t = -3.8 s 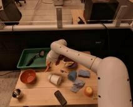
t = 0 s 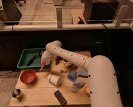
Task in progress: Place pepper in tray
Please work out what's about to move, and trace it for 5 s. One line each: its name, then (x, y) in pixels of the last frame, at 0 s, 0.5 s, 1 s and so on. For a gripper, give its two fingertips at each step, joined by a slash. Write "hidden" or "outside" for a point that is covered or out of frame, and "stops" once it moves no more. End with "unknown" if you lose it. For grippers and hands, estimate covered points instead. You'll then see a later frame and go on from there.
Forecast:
red chili pepper: (42, 67) (42, 65) (41, 63) (41, 62) (42, 62) (43, 62) stops
robot's right gripper: (42, 63)/(41, 63) (41, 62)/(40, 62) (43, 61)/(38, 59) (46, 61)/(35, 56) (45, 61)/(34, 55) stops

